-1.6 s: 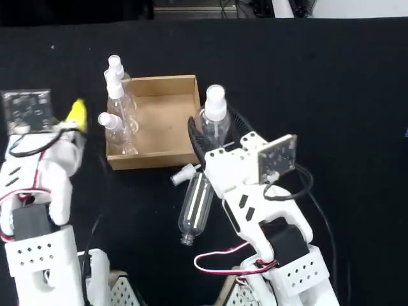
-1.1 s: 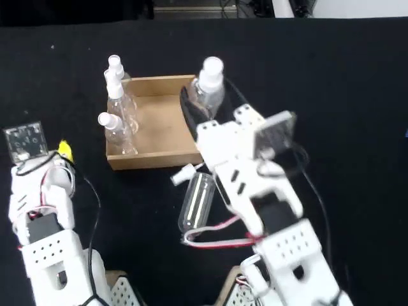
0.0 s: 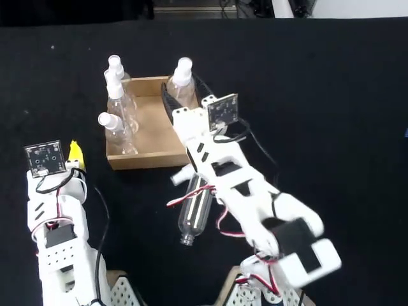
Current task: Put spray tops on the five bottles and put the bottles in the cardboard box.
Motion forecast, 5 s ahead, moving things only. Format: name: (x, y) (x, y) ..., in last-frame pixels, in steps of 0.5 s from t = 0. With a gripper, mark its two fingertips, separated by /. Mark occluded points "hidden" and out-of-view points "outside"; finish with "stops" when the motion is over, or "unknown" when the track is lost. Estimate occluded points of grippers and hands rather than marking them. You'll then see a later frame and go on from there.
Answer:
clear spray bottle with white top: (182, 89) (180, 92) (178, 94) (176, 96) (178, 95) (180, 94) stops
right gripper: (163, 83)/(193, 73) (162, 87)/(190, 77) (160, 91)/(187, 81) (160, 93)/(185, 84) (162, 92)/(188, 82) (164, 90)/(191, 81) (165, 91)/(194, 80) (165, 92)/(196, 79) (165, 93)/(196, 80) (180, 110)/(209, 96) (205, 136)/(232, 123)

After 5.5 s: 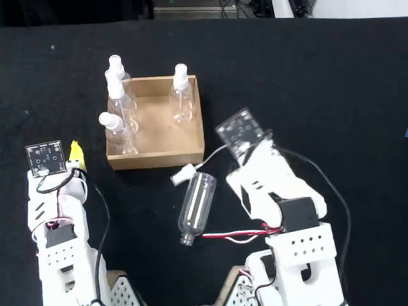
clear plastic bottle: (196, 207) (196, 207) (196, 207) (233, 202) (270, 197) (292, 194) hidden hidden hidden (360, 210) (344, 192)
left gripper: (70, 143)/(74, 141) (11, 166)/(38, 149) (4, 173)/(25, 152) (4, 173)/(24, 153) (3, 173)/(24, 153) (3, 173)/(24, 154) (3, 173)/(24, 154) (3, 173)/(24, 154) (11, 172)/(33, 155) (31, 170)/(57, 159) (60, 183)/(89, 184)
right gripper: (231, 163)/(255, 150) (190, 214)/(205, 190) (184, 207)/(210, 214) (223, 202)/(247, 201) (262, 197)/(283, 189) (291, 195)/(311, 184) (304, 197)/(326, 190) (317, 200)/(340, 195) (332, 200)/(356, 200) (347, 199)/(372, 204) (336, 176)/(362, 185)

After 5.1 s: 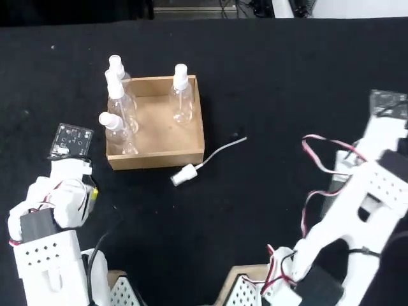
white spray top with tube: (196, 167) (196, 167) (196, 167) (196, 167) (197, 168) (197, 170) (196, 170) (197, 171) (198, 172) (200, 174) (204, 175)
left gripper: (66, 186)/(96, 190) (118, 178)/(143, 191) (164, 173)/(184, 194) (182, 175)/(201, 200) (181, 173)/(196, 199) (181, 177)/(196, 204) (185, 182)/(199, 210) (182, 176)/(196, 202) (180, 171)/(195, 196) (179, 167)/(194, 191) (184, 170)/(199, 193)
right gripper: (333, 171)/(358, 180) (332, 170)/(358, 179) (336, 172)/(361, 181) (354, 181)/(379, 191) (352, 184)/(377, 194) (352, 184)/(377, 194) (352, 184)/(377, 194) (352, 184)/(377, 194) (352, 184)/(377, 194) (353, 184)/(378, 194) (358, 186)/(382, 197)

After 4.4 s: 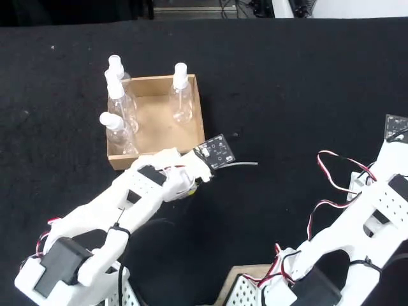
white spray top with tube: (199, 173) (203, 174) (207, 175) (207, 175) (205, 177) (191, 193) (177, 209) (168, 220) (169, 219) (166, 221) (154, 229)
left gripper: (178, 167)/(193, 190) (183, 169)/(198, 193) (186, 171)/(201, 195) (185, 172)/(199, 196) (187, 177)/(199, 202) (176, 186)/(185, 212) (164, 195)/(170, 222) (152, 199)/(160, 225) (135, 195)/(160, 213) (129, 205)/(154, 222) (122, 201)/(148, 214)
right gripper: (352, 184)/(377, 194) (357, 186)/(381, 196) (361, 187)/(385, 198) stops

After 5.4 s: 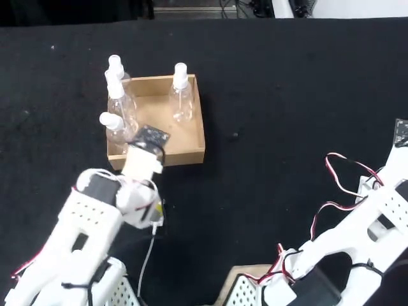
clear plastic bottle: hidden hidden hidden hidden (357, 170) (325, 158) (293, 146) (266, 142) (242, 142) (233, 148) (217, 157)
white spray top with tube: (154, 229) (154, 229) (154, 229) (152, 230) (154, 214) (164, 171) (174, 128) (184, 92) (201, 84) stops
left gripper: (133, 200)/(160, 210) (142, 208)/(171, 217) (145, 212)/(174, 221) (149, 213)/(172, 219) (156, 197)/(171, 202) (164, 152)/(182, 158) (172, 108)/(194, 115) (178, 70)/(203, 77) (191, 64)/(221, 75) stops
right gripper: (361, 187)/(385, 198) (361, 187)/(385, 198) (361, 187)/(385, 198) (361, 177)/(386, 188) (347, 156)/(375, 165) (315, 141)/(347, 147) (283, 126)/(319, 129) (254, 120)/(294, 121) (228, 124)/(265, 120) (217, 134)/(254, 126) (194, 146)/(228, 131)

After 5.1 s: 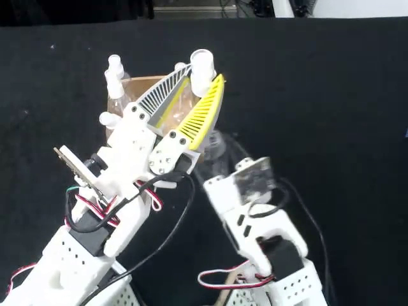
clear plastic bottle: (214, 159) (212, 161) (212, 161) (212, 161) (212, 161) (213, 154) (215, 143) (217, 132) (203, 112) (190, 111) (187, 115)
white spray top with tube: (202, 83) (202, 84) (207, 87) (212, 89) (212, 112) (216, 123) (225, 116) (233, 110) (219, 80) (201, 78) (198, 85)
left gripper: (192, 64)/(222, 75) (191, 64)/(222, 75) (196, 68)/(224, 79) (205, 71)/(229, 81) (208, 87)/(240, 103) (174, 107)/(205, 122) (118, 124)/(136, 130) (62, 142)/(66, 139) (58, 148)/(62, 145) stops
right gripper: (190, 148)/(222, 132) (188, 150)/(219, 134) (189, 150)/(219, 133) (189, 150)/(220, 133) (189, 150)/(220, 133) (191, 143)/(225, 128) (195, 132)/(234, 119) (200, 121)/(242, 110) (187, 98)/(227, 87) (175, 96)/(208, 87) (173, 100)/(205, 91)

